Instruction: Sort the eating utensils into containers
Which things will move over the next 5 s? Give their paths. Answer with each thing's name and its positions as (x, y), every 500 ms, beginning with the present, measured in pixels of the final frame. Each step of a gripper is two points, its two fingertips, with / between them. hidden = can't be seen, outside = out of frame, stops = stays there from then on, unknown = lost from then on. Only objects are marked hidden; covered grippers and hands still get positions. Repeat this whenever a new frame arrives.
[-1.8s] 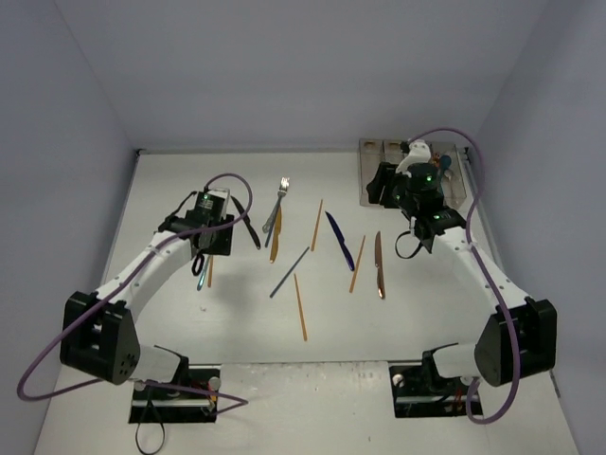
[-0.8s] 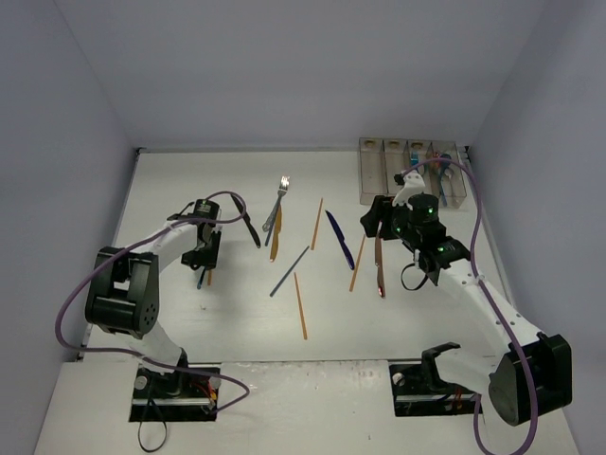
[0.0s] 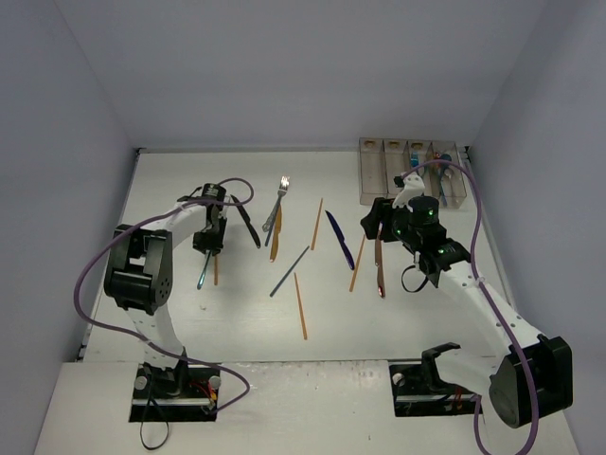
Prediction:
iridescent fork: (209, 256) (217, 247) (235, 224) (252, 200) (272, 190) (280, 190) (315, 179) hidden hidden hidden (417, 176)
robot's left gripper: (206, 253)/(214, 255) (213, 250)/(216, 250) (215, 237)/(218, 237) (240, 196)/(243, 195) (275, 192)/(277, 191) (281, 194)/(283, 193) (265, 199)/(288, 193) (201, 209)/(229, 204) (194, 226)/(223, 225) (196, 228)/(224, 228) (209, 223)/(236, 223)
robot's right gripper: (362, 221)/(381, 219) (362, 221)/(381, 219) (350, 223)/(369, 219) (296, 230)/(315, 215) (275, 238)/(294, 225) (285, 226)/(288, 224) (303, 218)/(306, 216) (389, 177)/(391, 176) (420, 171)/(423, 171) (419, 186)/(421, 186) (423, 156)/(445, 156)

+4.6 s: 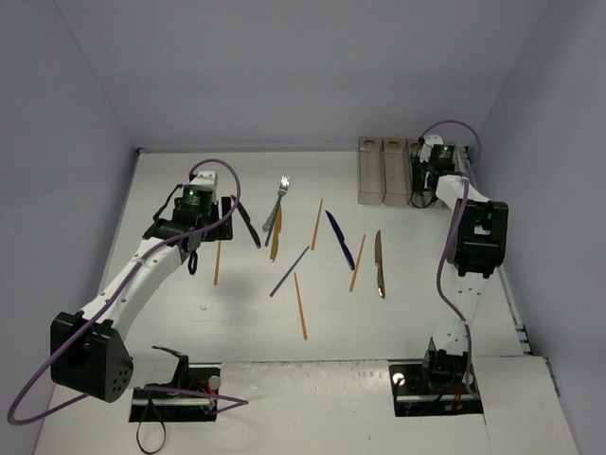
silver fork: (276, 204) (276, 204) (276, 204) (276, 204) (276, 204) (277, 204) (277, 203) (276, 203) (276, 202) (274, 198) (277, 182)
robot's left gripper: (197, 229)/(226, 229) (217, 215)/(244, 215) (252, 200)/(269, 203) (259, 205)/(274, 208) (262, 203)/(277, 206) (263, 202)/(278, 206) (267, 202)/(282, 206) (273, 199)/(282, 202) (281, 197)/(284, 197) (275, 195)/(278, 195) (275, 165)/(278, 165)
robot's right gripper: (415, 185)/(426, 184) (431, 142)/(454, 143) (398, 191)/(421, 196) (389, 209)/(412, 212) (386, 213)/(409, 216) (384, 214)/(407, 217) (382, 216)/(405, 219) (381, 218)/(404, 221) (380, 219)/(404, 222) (377, 221)/(401, 223) (345, 218)/(369, 215)

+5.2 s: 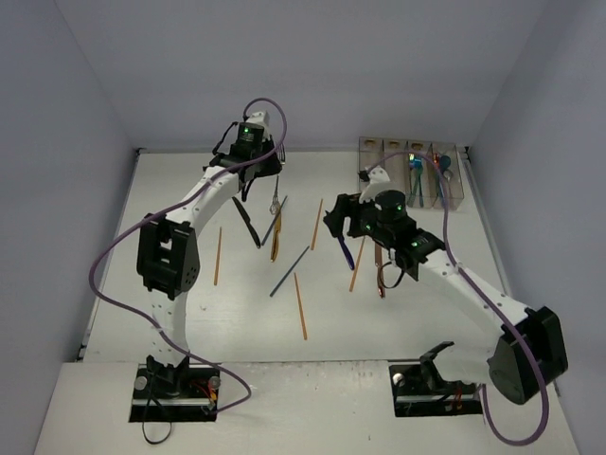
silver fork: (278, 177) (287, 181) (294, 186) (318, 182) (387, 166) (416, 156) (422, 173) (422, 176) hidden (422, 178) (422, 178)
robot's left gripper: (278, 169)/(281, 168) (286, 170)/(289, 169) (293, 175)/(295, 174) (278, 185)/(298, 177) (207, 196)/(234, 189) (191, 216)/(220, 214) stops
robot's right gripper: (325, 218)/(348, 213) (287, 205)/(310, 198) (284, 200)/(289, 198) (294, 197)/(297, 197) (379, 173)/(382, 173) (413, 160)/(415, 160) (418, 173)/(422, 173) (414, 170)/(428, 170) (375, 192)/(394, 195) (354, 245)/(373, 247) (346, 267)/(364, 269)

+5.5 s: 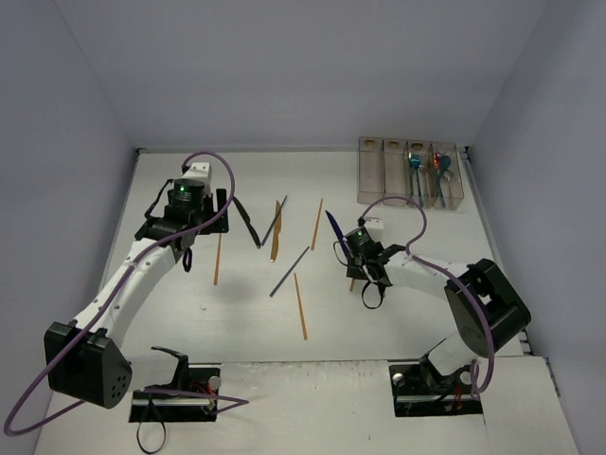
orange chopstick: (357, 264) (363, 247) (380, 187) (392, 168) (391, 174) (386, 178) stops
orange chopstick: (300, 306) (300, 306) (300, 306) (300, 306) (300, 306) (300, 306) (300, 306) (300, 306) (320, 290) (354, 244) (391, 177)
blue chopstick: (289, 272) (289, 272) (289, 272) (289, 272) (289, 272) (289, 272) (289, 272) (289, 272) (283, 268) stops
robot's left gripper: (193, 220)/(222, 219) (192, 220)/(222, 219) (192, 220)/(222, 219) (191, 219)/(221, 219) (191, 219)/(221, 219) (187, 216)/(217, 215) (178, 213)/(209, 211) (178, 213)/(209, 211) (178, 213)/(209, 211) (181, 214)/(212, 212) (186, 215)/(216, 215)
robot's right gripper: (352, 271)/(361, 272) (358, 272)/(361, 272) (379, 190)/(382, 190) (393, 172)/(396, 172) (388, 176)/(401, 175) (334, 211)/(357, 205) (295, 288)/(317, 277) (293, 301)/(306, 295) (305, 293)/(308, 292) (359, 192)/(362, 192) (394, 148)/(396, 148)

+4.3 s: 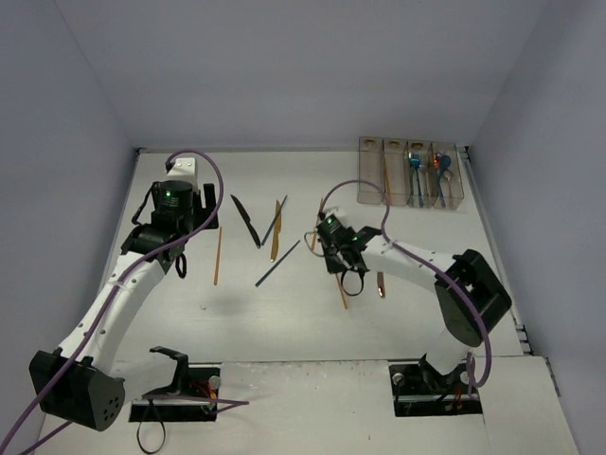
orange chopstick: (336, 276) (373, 209) (400, 162) (400, 176) stops
orange chopstick: (317, 225) (317, 225) (317, 225) (317, 225) (317, 225) (317, 225) hidden hidden (388, 166) (388, 174) (389, 175)
robot's left gripper: (178, 213)/(209, 212) (184, 214)/(214, 213) (187, 216)/(218, 216) (189, 217)/(219, 217) (189, 217)/(219, 216) (189, 217)/(219, 216) (189, 217)/(219, 216) (189, 217)/(219, 216) (189, 217)/(219, 217) (196, 220)/(226, 221) (197, 220)/(228, 221)
robot's right gripper: (333, 267)/(336, 266) (383, 151)/(386, 151) (399, 156)/(402, 156) (390, 164)/(405, 163) (338, 197)/(355, 196) (316, 230)/(331, 230) (316, 234)/(325, 235) (321, 227)/(323, 226) (388, 162)/(391, 162) (391, 176)/(394, 176) (390, 177)/(401, 177)

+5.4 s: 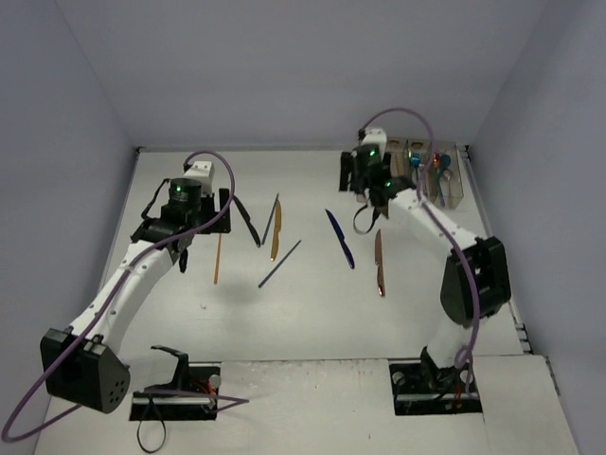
blue chopstick: (279, 265) (279, 265) (280, 266) (287, 266) (294, 266) (325, 248) hidden hidden (395, 177) stops
robot's left gripper: (196, 219)/(226, 220) (180, 212)/(214, 212) (180, 212)/(213, 212) (181, 213)/(215, 213) (183, 214)/(216, 214) (183, 214)/(216, 214) (185, 215)/(218, 215) (187, 217)/(220, 218) (191, 219)/(222, 221) (205, 244)/(234, 247) (206, 259)/(226, 259)
robot's right gripper: (346, 182)/(371, 182) (280, 259)/(310, 252) (270, 271)/(299, 262) (286, 277)/(314, 268) (297, 279)/(304, 276) (323, 263)/(326, 262) (381, 174)/(384, 174) (399, 173)/(402, 173) (388, 173)/(407, 172) (387, 167)/(413, 169) (388, 214)/(415, 216)

